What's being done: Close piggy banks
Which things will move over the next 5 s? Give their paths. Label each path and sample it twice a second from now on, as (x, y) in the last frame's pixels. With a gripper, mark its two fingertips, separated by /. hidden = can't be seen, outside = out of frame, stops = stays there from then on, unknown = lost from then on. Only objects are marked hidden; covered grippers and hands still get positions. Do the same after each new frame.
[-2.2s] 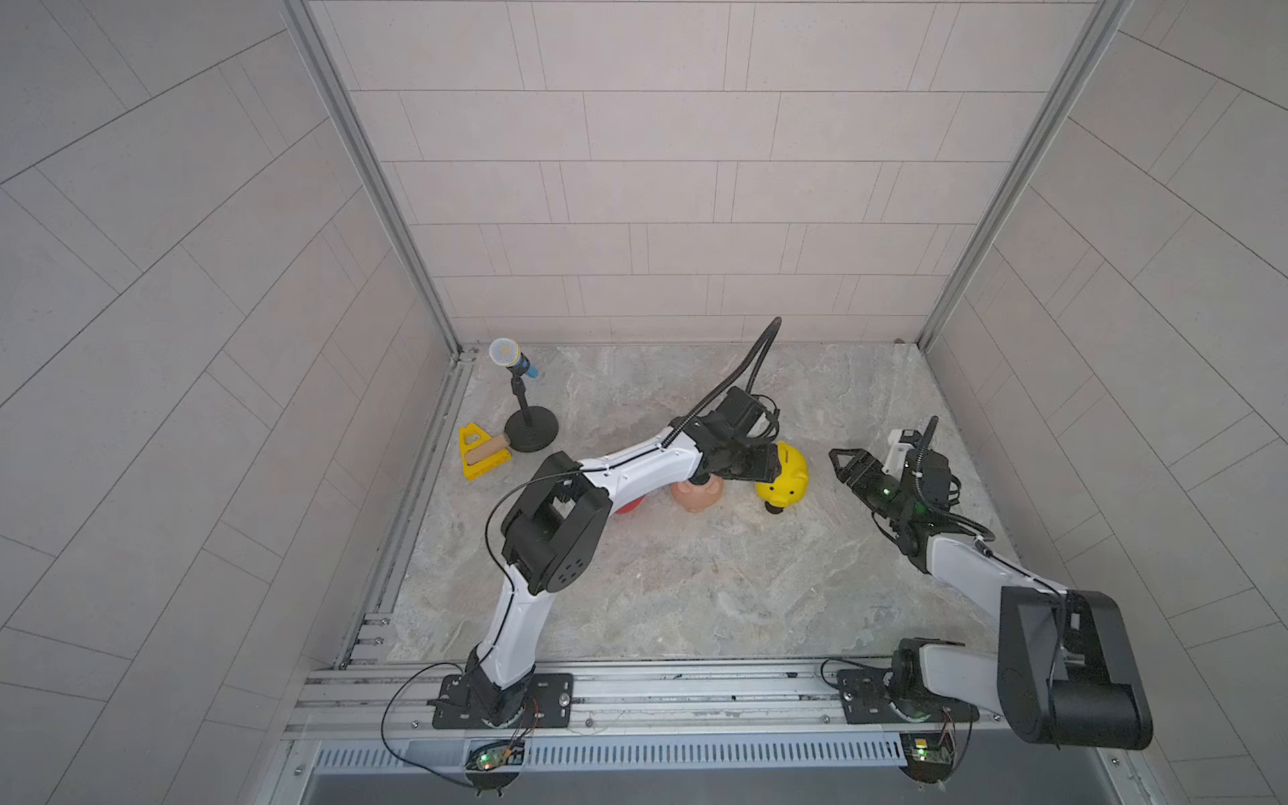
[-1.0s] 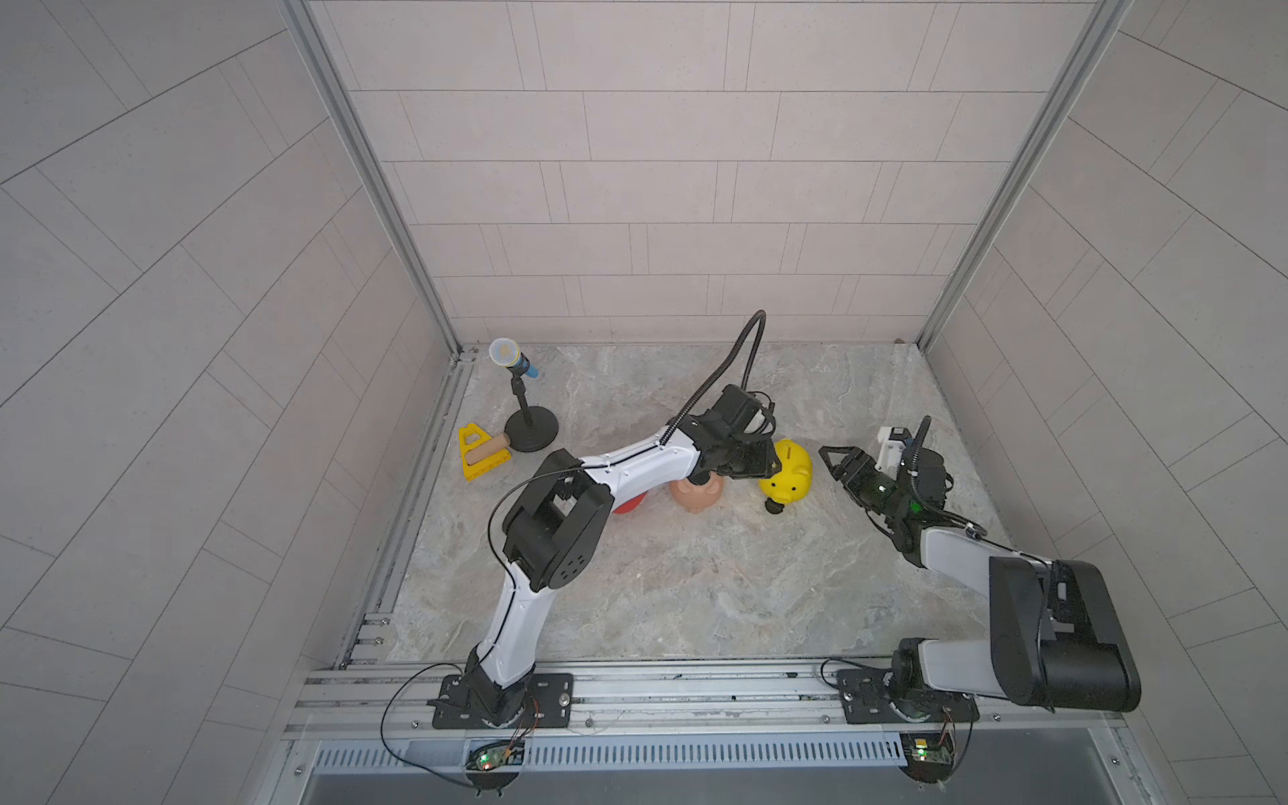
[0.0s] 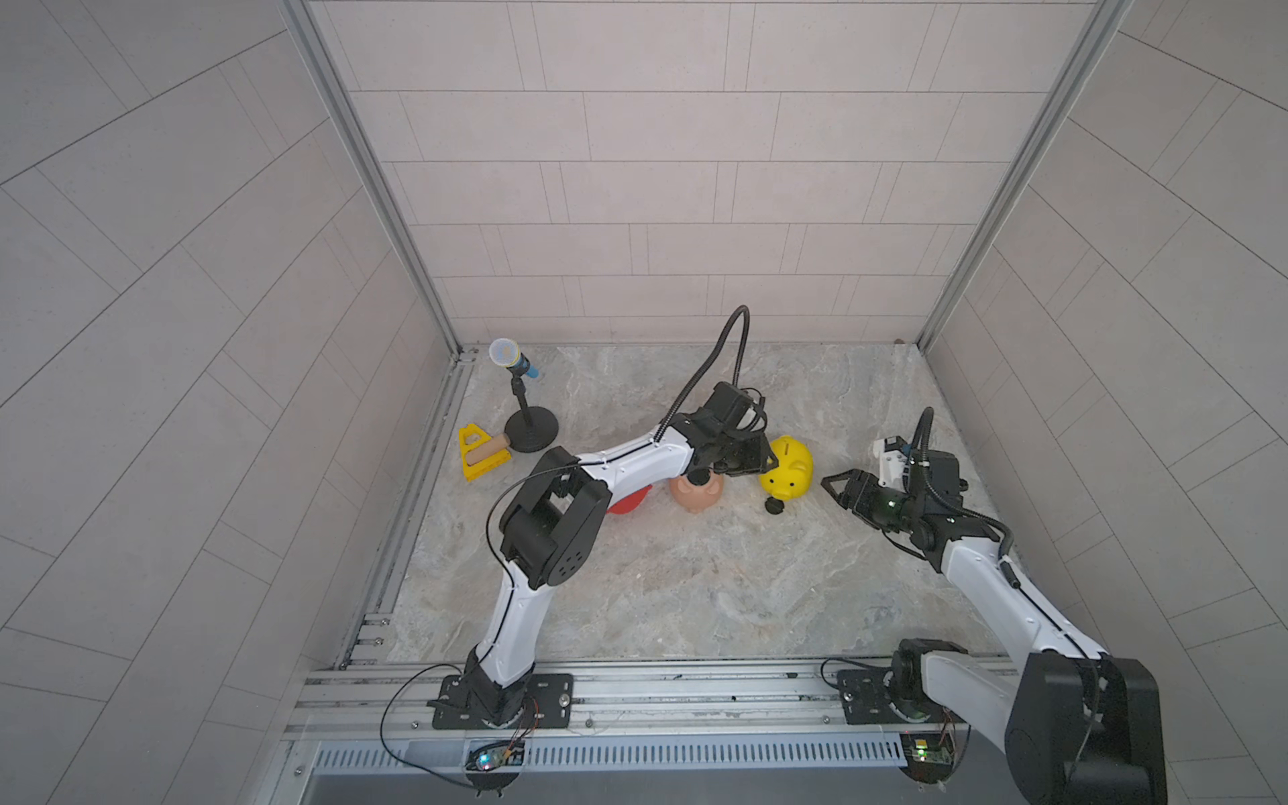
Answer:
left gripper: (769, 471)/(777, 455) (760, 469)/(767, 454) (752, 468)/(758, 453) (745, 467)/(751, 453) (746, 467)/(752, 453) (746, 467)/(752, 453) (749, 469)/(755, 454) (753, 473)/(759, 457) stops
right gripper: (821, 479)/(833, 497) (818, 482)/(830, 500) (814, 485)/(826, 503) (811, 486)/(823, 504) (811, 482)/(823, 500) (811, 479)/(823, 497) (809, 455)/(821, 473) (803, 423)/(815, 441) (791, 418)/(805, 437) stops

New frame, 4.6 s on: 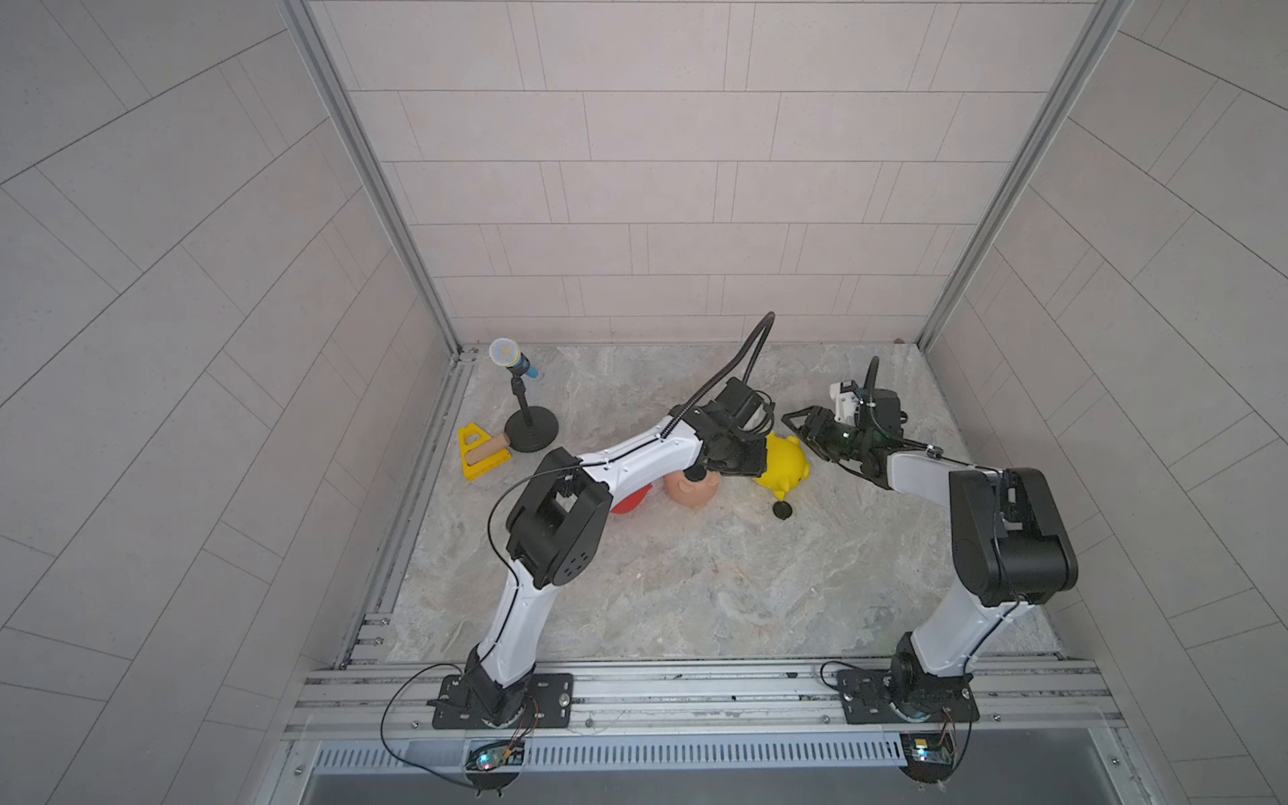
right gripper: (783, 417)/(797, 437) (780, 419)/(796, 438) (778, 420)/(794, 439) (776, 419)/(792, 439) (772, 424)/(788, 442) (771, 429)/(787, 445) (769, 435)/(785, 451) (765, 439)/(781, 455) (765, 441)/(781, 457) (779, 445)/(793, 463) (780, 467)/(791, 484)

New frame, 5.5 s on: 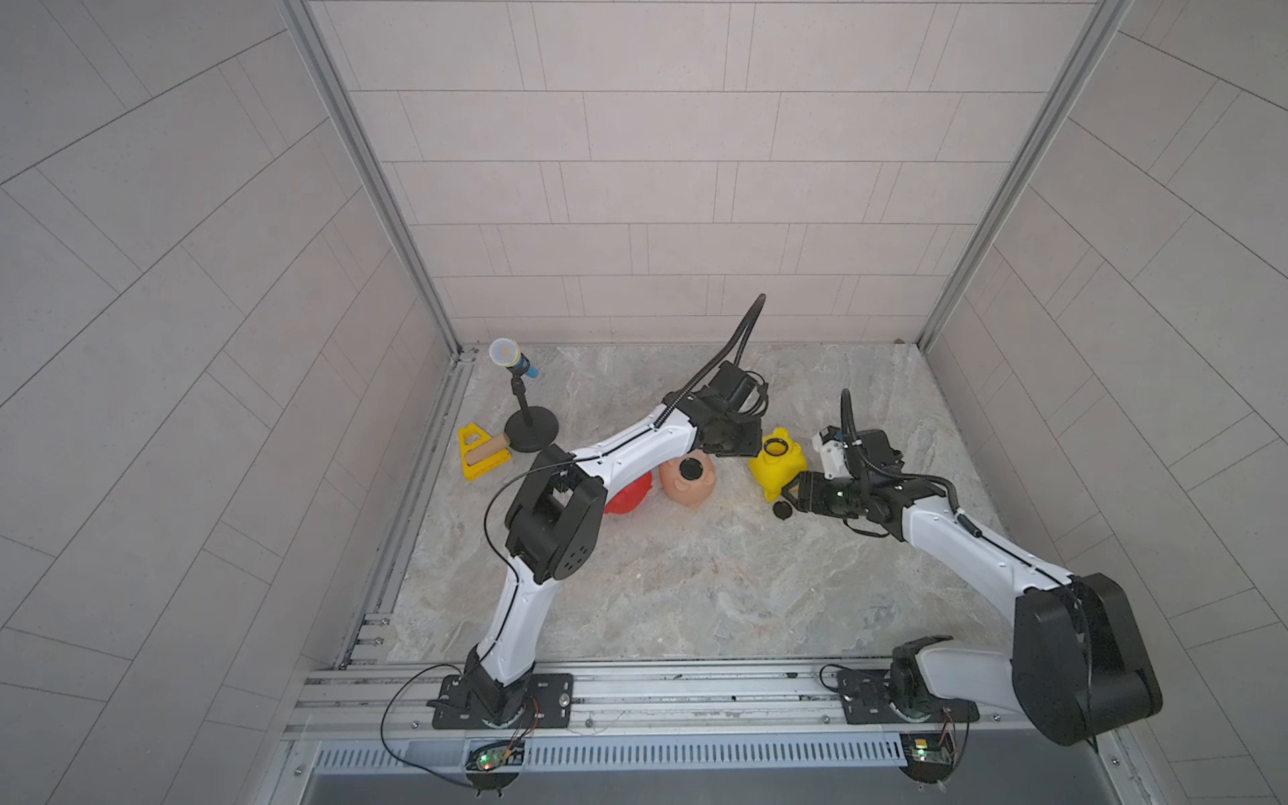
right gripper: (781, 489)/(789, 505) (779, 487)/(785, 503) (785, 487)/(789, 503) (792, 487)/(796, 503) (803, 481)/(807, 498) (805, 473)/(811, 491) (807, 471)/(813, 489) (809, 467)/(815, 483) (809, 459)/(813, 475) stops

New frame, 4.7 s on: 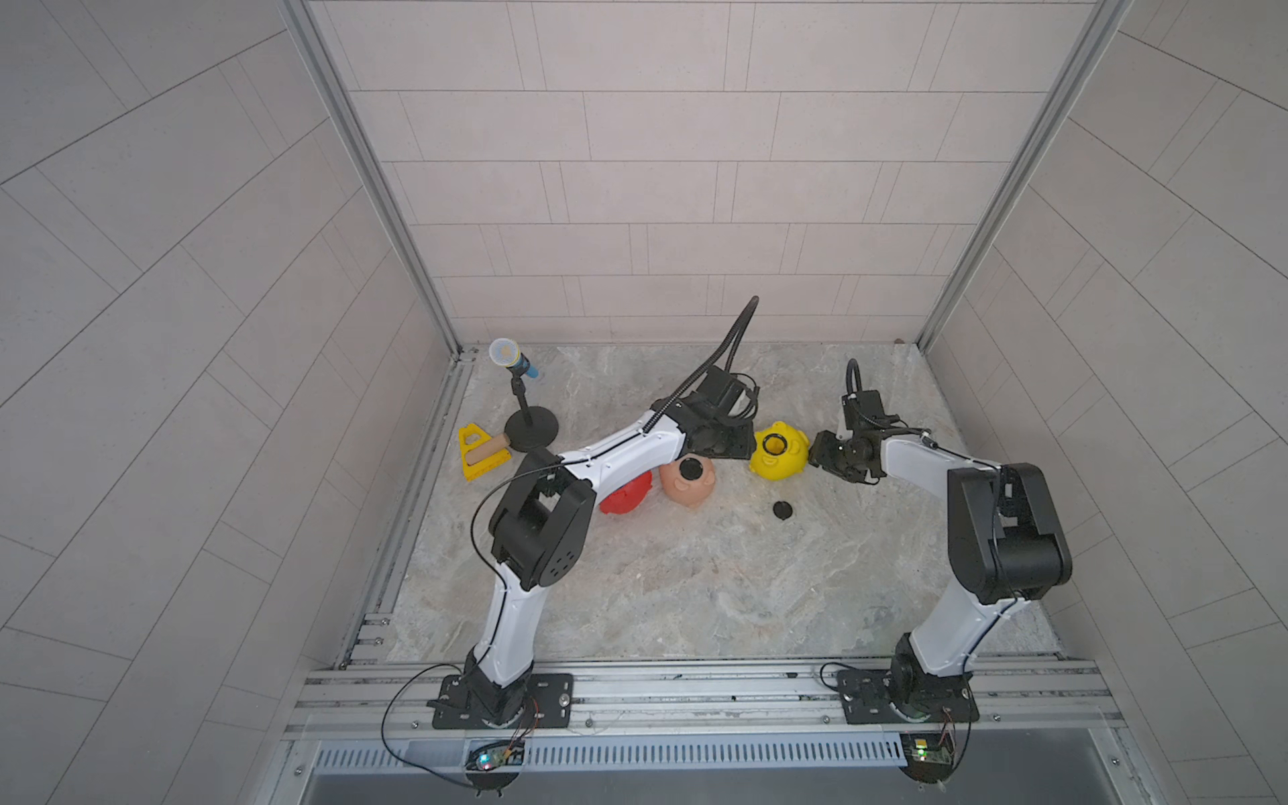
left gripper: (749, 459)/(757, 445) (749, 456)/(757, 442) (749, 453)/(757, 439) (760, 444)/(768, 430) (766, 444)/(774, 430) (764, 451)/(772, 437) (763, 456)/(772, 442) (765, 461)/(775, 446) (766, 464)/(776, 448) (763, 455)/(773, 441) (753, 429)/(761, 415)
right gripper: (809, 447)/(811, 463) (813, 451)/(816, 467) (819, 457)/(823, 473) (812, 473)/(819, 489) (806, 479)/(814, 495) (805, 479)/(813, 495) (805, 474)/(813, 490) stops

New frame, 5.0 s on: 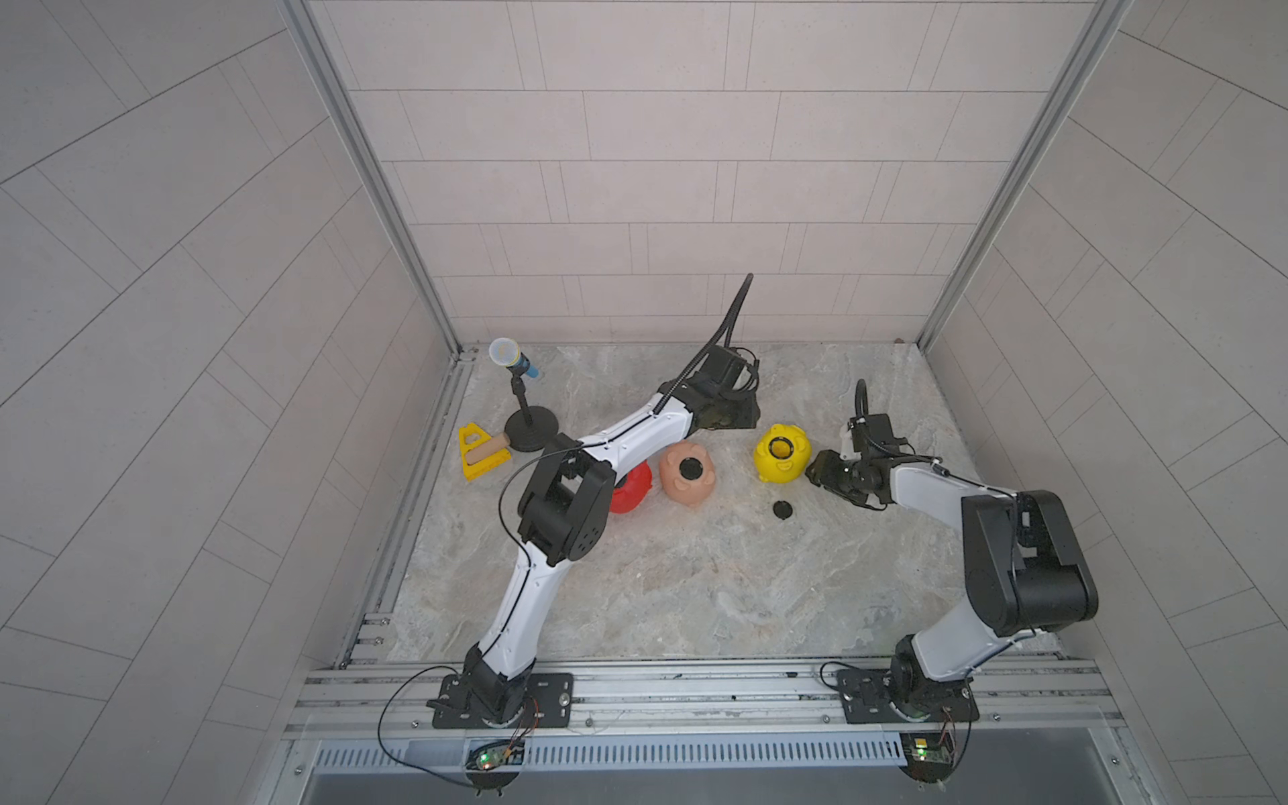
left gripper: (753, 429)/(761, 415) (751, 446)/(760, 434) (753, 453)/(762, 441) stops
right gripper: (807, 467)/(813, 483) (807, 467)/(813, 483) (807, 469)/(813, 483) (807, 465)/(811, 479) (807, 457)/(809, 471) (806, 451)/(809, 467) (805, 445)/(809, 461) (806, 444)/(810, 460) (807, 441)/(811, 457) (805, 431)/(811, 447) (801, 431)/(807, 447)

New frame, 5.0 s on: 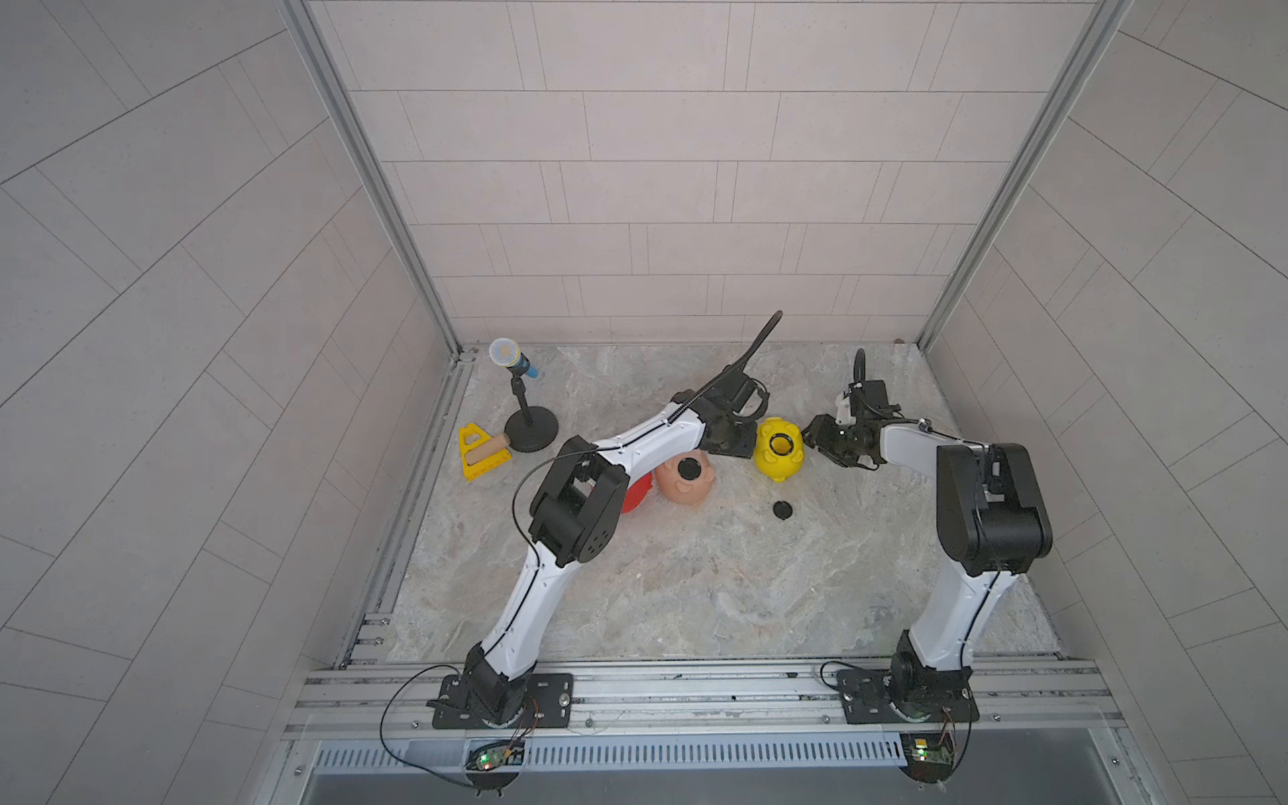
left gripper: (749, 459)/(757, 445) (747, 459)/(755, 445) (739, 455)/(747, 441) (686, 483)/(695, 468) (631, 515)/(641, 498) (563, 566)/(576, 543) stops
right gripper: (801, 431)/(807, 447) (799, 433)/(807, 449) (815, 441)/(823, 457) (801, 466)/(810, 483) (787, 490)/(796, 505) (775, 503)/(779, 517) (773, 503)/(777, 517) (772, 502)/(777, 515) (774, 503)/(779, 517) (787, 513)/(791, 527) (793, 521)/(799, 535)

